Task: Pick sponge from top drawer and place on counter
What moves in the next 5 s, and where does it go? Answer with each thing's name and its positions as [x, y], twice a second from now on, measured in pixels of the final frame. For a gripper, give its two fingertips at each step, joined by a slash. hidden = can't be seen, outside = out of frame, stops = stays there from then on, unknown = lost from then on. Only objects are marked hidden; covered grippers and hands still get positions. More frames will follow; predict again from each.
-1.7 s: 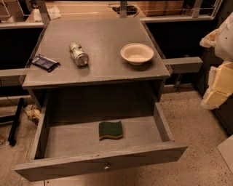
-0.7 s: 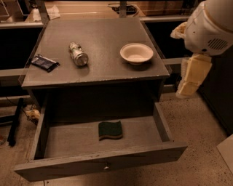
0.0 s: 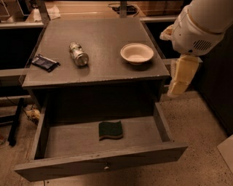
robot gripper: [172, 95]/[161, 37] [159, 112]/[150, 57] [154, 118]/[146, 65] [137, 115]/[128, 67] [128, 118]/[120, 72] [123, 124]/[117, 79] [120, 131]/[115, 88] [118, 137]/[115, 96] [116, 138]/[113, 98] [112, 138]/[112, 100] [112, 141]/[113, 104]

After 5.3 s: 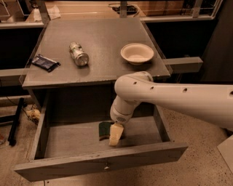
green and yellow sponge: [111, 130] [111, 130] [111, 130] [111, 130] [111, 130] [111, 130] [111, 128] [112, 126] [114, 125] [117, 121] [123, 114]
robot gripper: [112, 145]/[114, 108] [111, 144]/[112, 107] [109, 143]/[110, 106] [109, 144]/[110, 107] [108, 147]/[110, 112] [109, 144]/[111, 118] [109, 136]/[111, 123] [109, 134]/[111, 123] [111, 133]/[113, 121] [114, 129]/[117, 117] [119, 122]/[123, 109]

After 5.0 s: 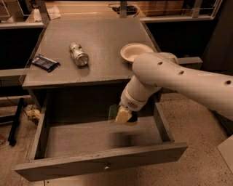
green and yellow sponge: [123, 114] [121, 109] [121, 101] [121, 98] [119, 89] [116, 81] [113, 73] [113, 72] [111, 69] [109, 67] [107, 67]
robot gripper: [119, 122]/[123, 109] [116, 117]/[121, 104] [116, 108]/[121, 95] [116, 105]/[121, 92] [115, 97]/[120, 83] [111, 89]/[116, 76] [108, 81]/[113, 68] [108, 80]/[113, 67] [107, 76]/[112, 64] [104, 74]/[109, 62] [102, 74]/[107, 62]

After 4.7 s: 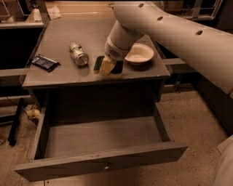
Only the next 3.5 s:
green and yellow sponge: [108, 67] [106, 67] [103, 68] [103, 67] [103, 68] [102, 68] [102, 69] [102, 71]
robot gripper: [104, 73]/[108, 61] [101, 74]/[106, 62] [98, 74]/[103, 62] [98, 74]/[103, 62] [98, 74]/[103, 63] [98, 75]/[102, 63] [97, 75]/[102, 63] [95, 79]/[103, 55]

